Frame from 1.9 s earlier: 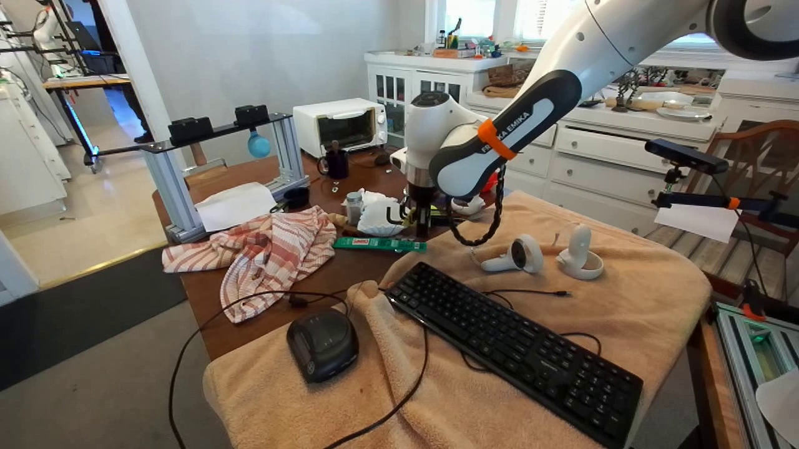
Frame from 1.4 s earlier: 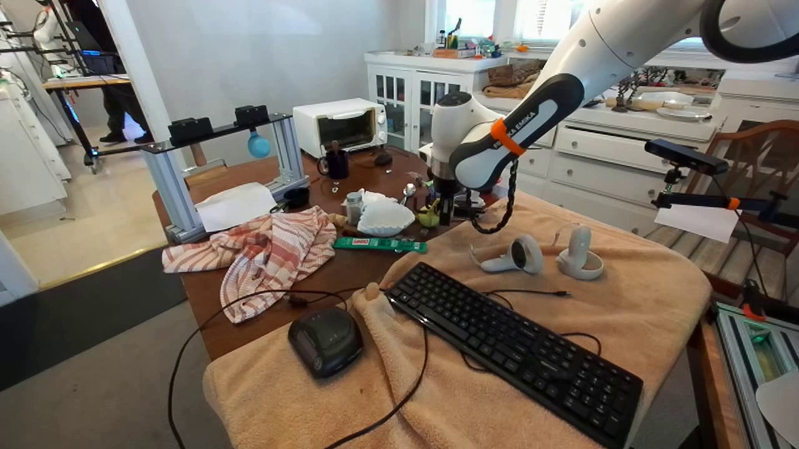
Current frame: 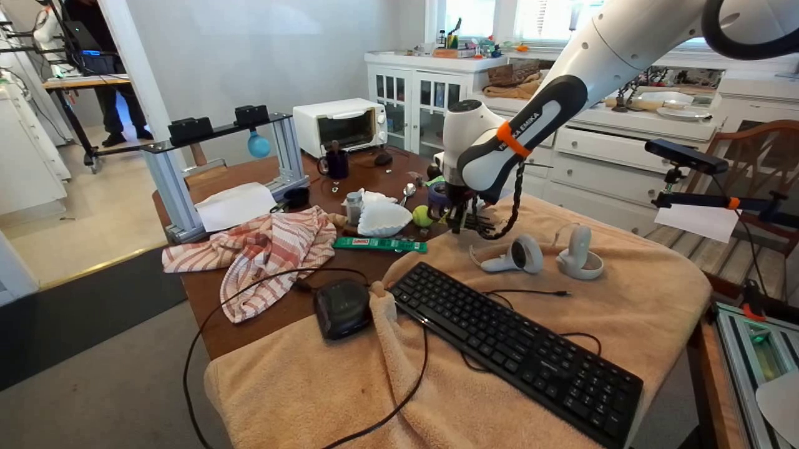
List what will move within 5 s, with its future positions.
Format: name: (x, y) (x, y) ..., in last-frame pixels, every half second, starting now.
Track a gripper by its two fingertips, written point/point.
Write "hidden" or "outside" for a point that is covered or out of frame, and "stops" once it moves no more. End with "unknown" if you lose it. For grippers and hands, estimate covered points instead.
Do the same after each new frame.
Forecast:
gripper: (458, 226)/(456, 232) (449, 203)/(443, 221) (425, 180)/(420, 203) (418, 194)/(424, 219) (409, 193)/(415, 218) (405, 194)/(413, 221) (409, 203)/(417, 228) (397, 221)/(407, 244) (393, 231)/(397, 242) stops

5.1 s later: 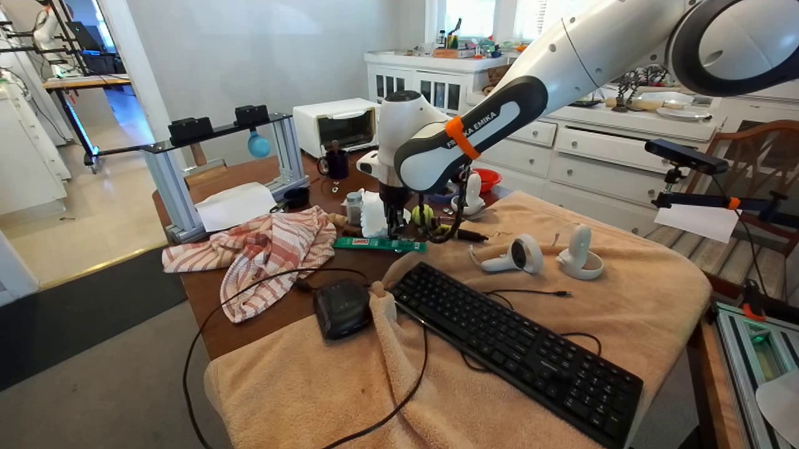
black alarm clock: (342, 308) (342, 308) (342, 308) (342, 308) (337, 303) (327, 293) (320, 287) stops
yellow and black tool: (462, 233) (462, 233) (462, 233) (462, 233) (461, 234) (455, 236) (441, 236) stops
gripper: (392, 235)/(393, 239) (389, 229)/(396, 245) (390, 235)/(396, 250) (391, 241)/(392, 243) (375, 230)/(375, 231) (325, 196)/(325, 196) (304, 180)/(304, 181) (312, 203)/(313, 204) (315, 229)/(315, 229) (340, 223)/(352, 239) (358, 210)/(378, 232)

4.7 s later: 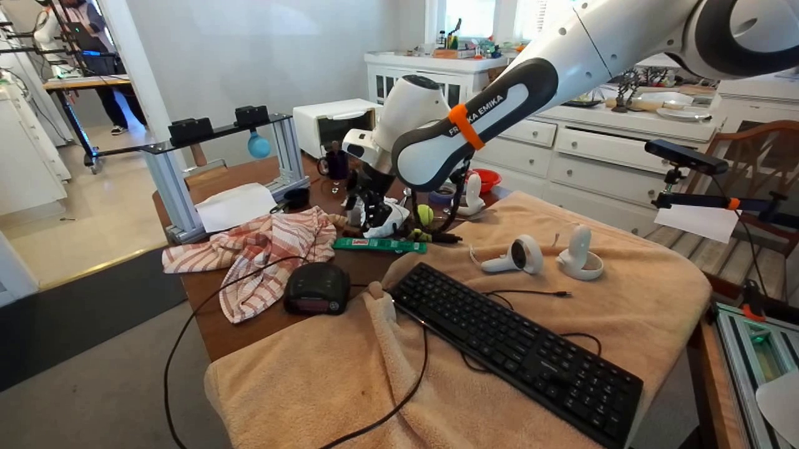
gripper: (349, 210)/(363, 230) (369, 217)/(389, 238) (409, 214)/(419, 235) (439, 219)/(447, 239) (411, 228)/(425, 249) (390, 240)/(410, 262) (393, 240)/(414, 262) (398, 226)/(420, 248) (403, 240)/(427, 261) (401, 249)/(421, 266) (400, 261)/(407, 268)

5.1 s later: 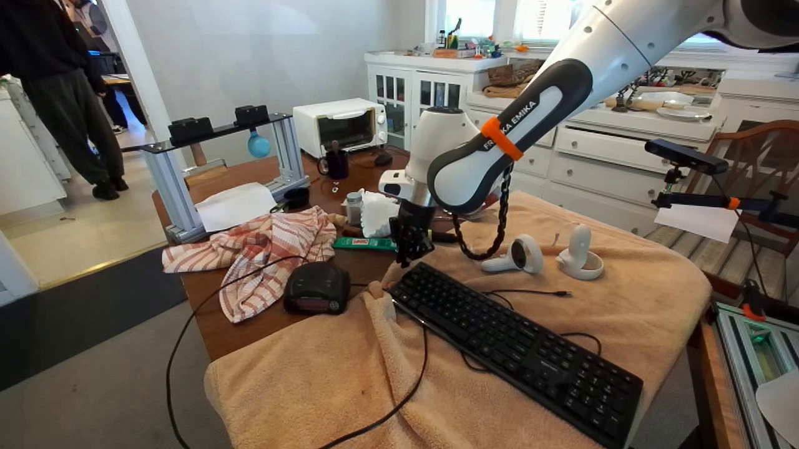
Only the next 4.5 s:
yellow and black tool: (436, 236) (426, 240) (410, 247) (359, 262) (356, 263) (353, 261) (353, 231) (344, 262) (350, 264) (356, 266)
flat green package: (380, 244) (379, 247) (374, 251) (345, 264) (340, 266) (336, 267) stops
gripper: (400, 262)/(405, 267) (391, 257)/(392, 257) (346, 217)/(347, 218) (313, 183)/(313, 183) (331, 186)/(332, 186) (347, 171)/(348, 172) (335, 143)/(335, 143) (344, 170)/(344, 171) (380, 207)/(381, 208) (383, 221)/(385, 224)

